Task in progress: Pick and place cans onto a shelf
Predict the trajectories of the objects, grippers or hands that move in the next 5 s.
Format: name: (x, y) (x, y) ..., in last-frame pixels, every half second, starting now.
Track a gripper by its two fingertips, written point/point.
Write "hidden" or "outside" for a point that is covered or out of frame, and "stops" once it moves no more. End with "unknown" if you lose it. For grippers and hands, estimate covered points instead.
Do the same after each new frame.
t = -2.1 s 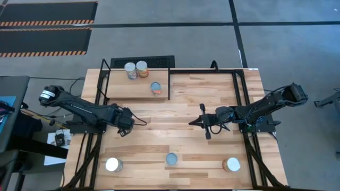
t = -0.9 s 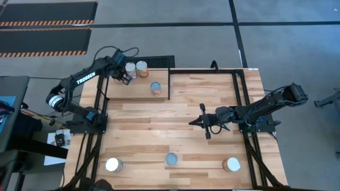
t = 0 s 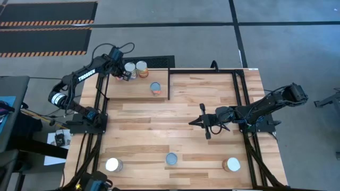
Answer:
orange can with white lid: (231, 164) (231, 164) (231, 164) (231, 164) (231, 164) (231, 164) (231, 164) hidden hidden hidden (213, 149)
robot's left gripper: (121, 73)/(121, 73) (122, 74)/(123, 74) (122, 71)/(124, 71) (124, 66)/(124, 67) (135, 85)/(135, 85) (141, 105)/(141, 105) (143, 112)/(143, 112) stops
robot's right gripper: (189, 124)/(189, 124) (189, 124)/(189, 124) (189, 124)/(189, 124) (189, 124)/(189, 124) (189, 123)/(189, 123) (189, 129)/(188, 127) (202, 144)/(202, 137) (222, 164)/(223, 161) (231, 171)/(234, 164) (229, 167)/(230, 163) (213, 155)/(213, 155)

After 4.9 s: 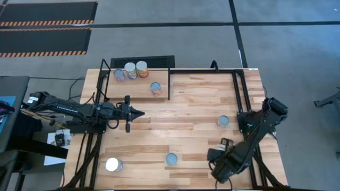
orange can with white lid: (222, 153) (195, 140) hidden hidden hidden (155, 114) (155, 114) (150, 107) (143, 95) (140, 86) (141, 85)
robot's left gripper: (145, 113)/(145, 113) (145, 113)/(145, 113) (144, 113)/(144, 113) (144, 113)/(144, 113) (144, 114)/(144, 114) (148, 120)/(148, 120) (153, 116)/(153, 119) (155, 116)/(155, 116) (145, 91)/(145, 91) (143, 84)/(143, 84) (145, 84)/(145, 84)
robot's right gripper: (219, 158)/(219, 158) (177, 135)/(177, 135) (159, 120)/(159, 120) (156, 117)/(156, 116) (161, 117)/(160, 114) (167, 122)/(167, 122) (180, 118)/(180, 117) stops

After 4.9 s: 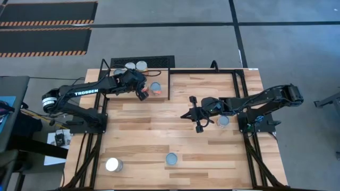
small can with grey lid: (223, 121) (223, 121) (223, 121) (223, 121) hidden hidden hidden hidden (189, 117) (167, 91) hidden
robot's left gripper: (145, 83)/(145, 83) (146, 83)/(146, 83) (145, 82)/(146, 84) (146, 92)/(147, 94) (153, 124)/(153, 126) (152, 126)/(152, 129) (152, 126)/(152, 129) (152, 126)/(152, 129) (152, 126)/(152, 129) (151, 120)/(151, 121) (149, 118)/(149, 118)
robot's right gripper: (181, 118)/(181, 118) (181, 119)/(181, 119) (181, 119)/(181, 119) (181, 120)/(181, 119) (207, 128)/(208, 125) (222, 125)/(226, 119) (227, 123)/(231, 118) (217, 123)/(217, 123) (188, 122)/(189, 122) (164, 86)/(164, 86) (156, 86)/(156, 86)

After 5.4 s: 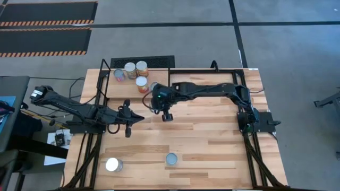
small can with grey lid: hidden hidden hidden hidden (156, 113) (156, 113) (156, 113) (156, 113) hidden hidden (154, 73)
robot's left gripper: (144, 118)/(144, 118) (145, 119)/(145, 119) (145, 119)/(145, 119) (147, 120)/(147, 120) (149, 121)/(149, 121) (153, 117)/(154, 120) (158, 117)/(158, 118) (157, 112)/(158, 118) (156, 117)/(156, 117) (157, 89)/(157, 89) (157, 71)/(157, 71)
robot's right gripper: (156, 109)/(156, 109) (159, 114)/(159, 114) (156, 116)/(156, 112) (168, 116)/(168, 116) (180, 112)/(180, 112) (192, 107)/(192, 106) (188, 102)/(188, 102) stops

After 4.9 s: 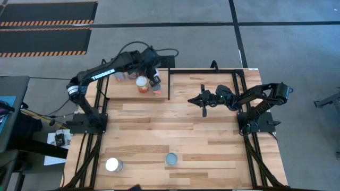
robot's left gripper: (155, 72)/(155, 72) (160, 68)/(160, 68) (161, 72)/(161, 72) (160, 73)/(160, 73) (161, 74)/(161, 74) (160, 74)/(160, 75) (159, 73)/(160, 75) (162, 71)/(162, 72) (168, 85)/(168, 85) (162, 105)/(162, 105) (156, 125)/(156, 125)
robot's right gripper: (188, 101)/(188, 101) (188, 101)/(188, 101) (188, 101)/(188, 101) (188, 101)/(188, 101) (188, 101)/(188, 101) (188, 101)/(188, 101) (188, 101)/(188, 101) (188, 101)/(188, 101) (188, 102)/(188, 101) (188, 102)/(188, 102) (180, 128)/(180, 127)

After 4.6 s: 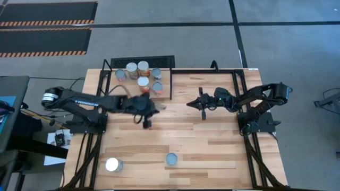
small can with grey lid: (171, 159) (171, 159) (171, 159) (171, 159) (170, 146) (167, 120) (166, 114) (165, 115) stops
robot's left gripper: (160, 111)/(160, 111) (156, 124)/(156, 124) (156, 124)/(156, 124) (156, 124)/(156, 124) (156, 124)/(156, 124) (156, 125)/(156, 125) (155, 125)/(155, 125) (156, 125)/(156, 125) (159, 120)/(159, 120) (163, 118)/(163, 121) (167, 116)/(167, 120)
robot's right gripper: (187, 105)/(187, 104) (180, 135)/(179, 133) (182, 157)/(179, 150) (177, 165)/(174, 160) (172, 154)/(172, 153) (167, 120)/(167, 120) (164, 120)/(164, 117) (171, 118)/(170, 115) (184, 107)/(184, 107) (189, 106)/(189, 105) (189, 106)/(189, 105)

